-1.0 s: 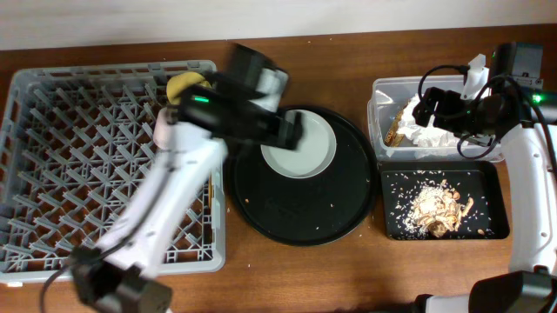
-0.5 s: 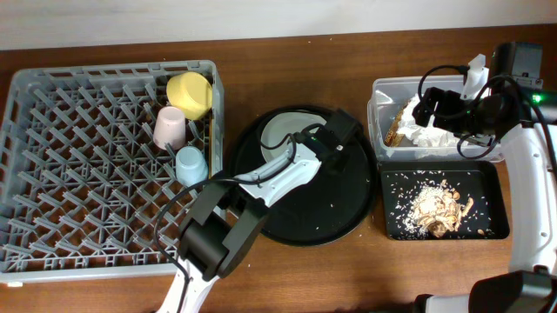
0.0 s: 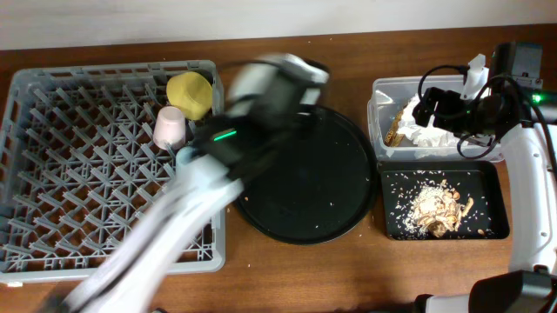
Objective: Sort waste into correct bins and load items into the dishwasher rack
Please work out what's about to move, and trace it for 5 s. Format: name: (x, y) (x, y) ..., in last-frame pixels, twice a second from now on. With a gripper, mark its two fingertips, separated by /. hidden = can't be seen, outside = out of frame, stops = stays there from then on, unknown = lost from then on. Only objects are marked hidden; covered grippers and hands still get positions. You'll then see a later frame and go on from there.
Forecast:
pale grey plate: (259, 98) (151, 150) (157, 166) stops
left gripper: (280, 106)/(289, 113) (157, 130)/(159, 135) (153, 119)/(151, 130) (144, 120)/(139, 144) (143, 183)/(172, 177) (143, 183)/(172, 177) (143, 183)/(172, 177) (143, 183)/(172, 177) (125, 203)/(176, 203) (102, 217)/(180, 223) (113, 198)/(175, 195)
right gripper: (421, 124)/(417, 112) (421, 124)/(417, 112) (421, 124)/(417, 112) (421, 124)/(417, 112) (429, 127)/(426, 111) (455, 190)/(528, 183) (435, 191)/(482, 181) (416, 202)/(427, 183) stops

